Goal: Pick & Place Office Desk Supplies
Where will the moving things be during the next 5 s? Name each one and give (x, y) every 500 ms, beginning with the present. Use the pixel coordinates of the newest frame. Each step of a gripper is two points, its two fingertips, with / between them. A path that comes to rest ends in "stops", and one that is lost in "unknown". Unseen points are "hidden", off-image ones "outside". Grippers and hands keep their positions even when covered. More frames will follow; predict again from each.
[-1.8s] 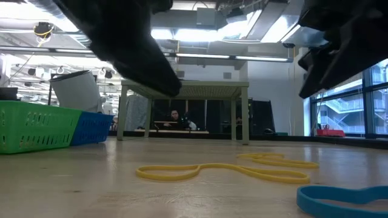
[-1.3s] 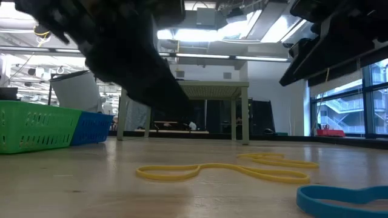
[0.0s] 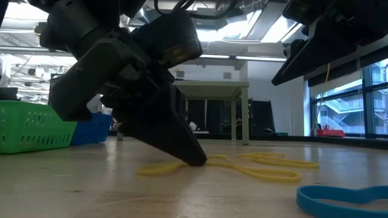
yellow rubber band: (219, 169) (209, 126) (232, 2) hidden (121, 66) (93, 96) (61, 107) hidden hidden hidden hidden
robot's left gripper: (186, 186)/(185, 187) (204, 116)/(204, 116) outside (167, 5)/(167, 5) (118, 63)/(119, 63) (93, 87)/(93, 87) (53, 102)/(53, 102) (55, 102)/(59, 105) (110, 75)/(116, 74) (156, 27)/(159, 17) (158, 28)/(161, 18)
robot's right gripper: (284, 78)/(273, 84) (285, 78)/(273, 84) (284, 78)/(273, 84) (283, 77)/(272, 83) (283, 77)/(272, 83) (282, 76)/(271, 82) (282, 76)/(272, 82) (302, 76)/(284, 87) outside outside outside

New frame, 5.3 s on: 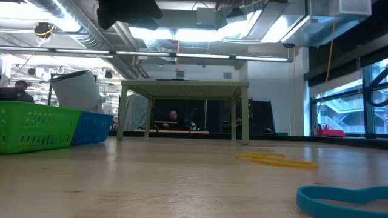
blue rubber band: hidden hidden hidden (319, 38) hidden hidden (246, 4) (233, 10) (147, 51) (75, 92) (71, 107)
robot's left gripper: (158, 28)/(161, 18) (158, 28)/(161, 18) (158, 27)/(161, 18) (167, 21)/(169, 13) outside outside outside outside (168, 42)/(168, 42) (79, 96)/(79, 96) (67, 108)/(69, 109)
robot's right gripper: outside outside outside (371, 77)/(370, 77) outside outside outside outside outside/(274, 1) outside/(289, 19) outside/(300, 29)

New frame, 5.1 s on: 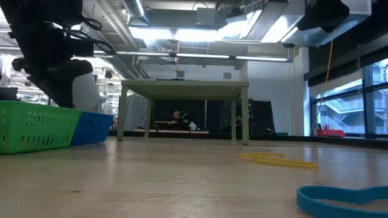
yellow rubber band: (277, 160) (277, 160) (277, 160) (277, 160) (272, 159) (264, 158) (255, 152) (242, 126) (213, 90) (208, 87) (213, 89)
robot's left gripper: (66, 108)/(69, 109) (94, 82)/(100, 83) (170, 65)/(176, 58) (194, 74)/(200, 64) (191, 68)/(196, 56) (190, 68)/(194, 53) (190, 68)/(194, 53) (192, 67)/(197, 55) (212, 40)/(220, 24) (228, 66)/(238, 51) (227, 71)/(228, 70)
robot's right gripper: outside/(300, 29) (324, 3)/(304, 34) (351, 44)/(324, 66) (339, 136)/(303, 129) (284, 157)/(260, 151) (256, 162)/(250, 159) (255, 156)/(255, 156) (245, 92)/(245, 92) (234, 58)/(234, 58) (232, 56)/(232, 56) (232, 51)/(232, 51)

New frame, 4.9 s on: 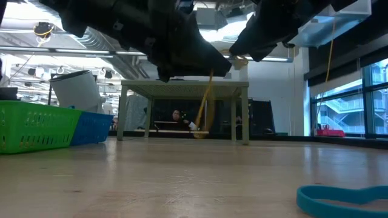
yellow rubber band: (213, 90) (210, 83) (150, 84) (102, 97) (77, 107) hidden hidden hidden hidden hidden hidden
robot's left gripper: (226, 73)/(229, 68) (228, 67)/(228, 66) (158, 70)/(158, 70) (92, 80)/(92, 80) (81, 96)/(81, 97) (63, 103)/(65, 106) (85, 80)/(91, 82) (128, 55)/(135, 50) (154, 29)/(160, 20) stops
robot's right gripper: (232, 53)/(232, 53) (239, 41)/(235, 49) outside/(255, 15) outside/(299, 3) outside outside (355, 46)/(336, 64) outside outside outside outside

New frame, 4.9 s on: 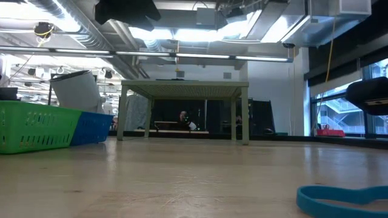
yellow rubber band: hidden (305, 63) (282, 25) (260, 5) (252, 6) (253, 9) (248, 10) hidden hidden (77, 92) (77, 102)
robot's left gripper: (154, 29)/(160, 20) (154, 29)/(160, 20) (168, 31)/(175, 25) outside (237, 0)/outside (245, 1)/outside outside outside (126, 40)/(126, 40) (80, 90)/(81, 90) (77, 96)/(79, 96)
robot's right gripper: outside (357, 124)/(357, 124) outside outside outside outside outside outside outside outside outside

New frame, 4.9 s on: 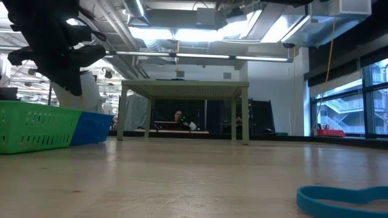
robot's left gripper: (78, 95)/(79, 95) (73, 97)/(81, 98) (96, 86)/(104, 86) (130, 67)/(136, 63) (136, 61)/(141, 58) (140, 63)/(145, 62) (140, 64)/(146, 63) (140, 64)/(146, 63) (162, 45)/(167, 41) (218, 12)/outside outside
robot's right gripper: outside outside (366, 23)/(321, 55) outside outside outside outside outside outside outside outside

